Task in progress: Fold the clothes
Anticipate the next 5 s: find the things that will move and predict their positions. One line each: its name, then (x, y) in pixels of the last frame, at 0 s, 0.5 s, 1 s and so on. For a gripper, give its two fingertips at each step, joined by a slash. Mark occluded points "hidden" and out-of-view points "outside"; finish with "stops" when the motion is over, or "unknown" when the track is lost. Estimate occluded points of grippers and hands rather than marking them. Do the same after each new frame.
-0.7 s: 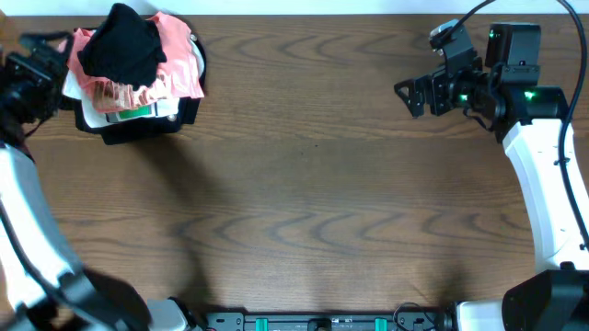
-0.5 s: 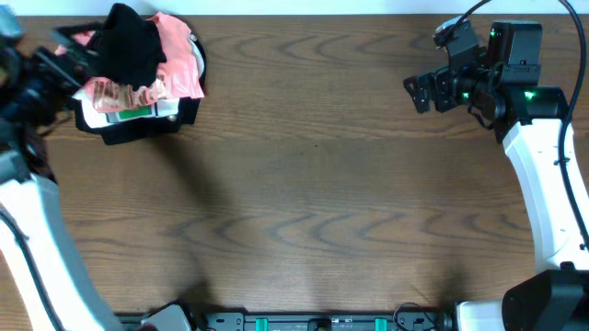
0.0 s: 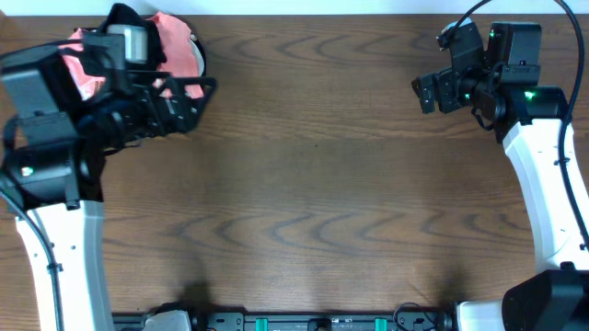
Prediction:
robot's left gripper: (178, 78)/(217, 83) (215, 106)/(250, 127) (180, 138)/(225, 161) (163, 138)/(219, 157) (162, 165)/(216, 176) (161, 175)/(213, 180) (159, 187)/(207, 186) stops
robot's right gripper: (415, 83)/(461, 66) (415, 83)/(461, 66) (415, 83)/(461, 66) (415, 83)/(461, 66) (415, 83)/(461, 66) (415, 83)/(461, 66) (415, 83)/(461, 66) (415, 83)/(461, 66) (415, 83)/(461, 66) (429, 86)/(483, 64) (447, 118)/(512, 101)

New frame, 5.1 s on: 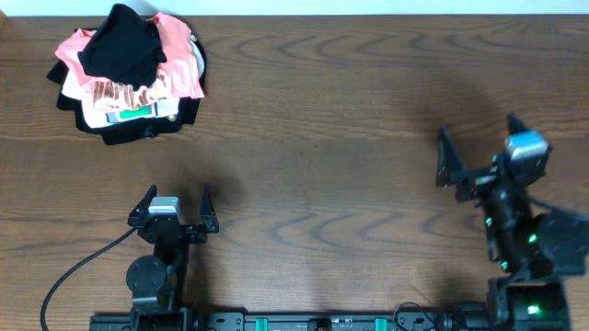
robot's right gripper: (441, 133)/(503, 118) (433, 172)/(486, 165) (429, 181)/(479, 174) (423, 188)/(472, 181) stops

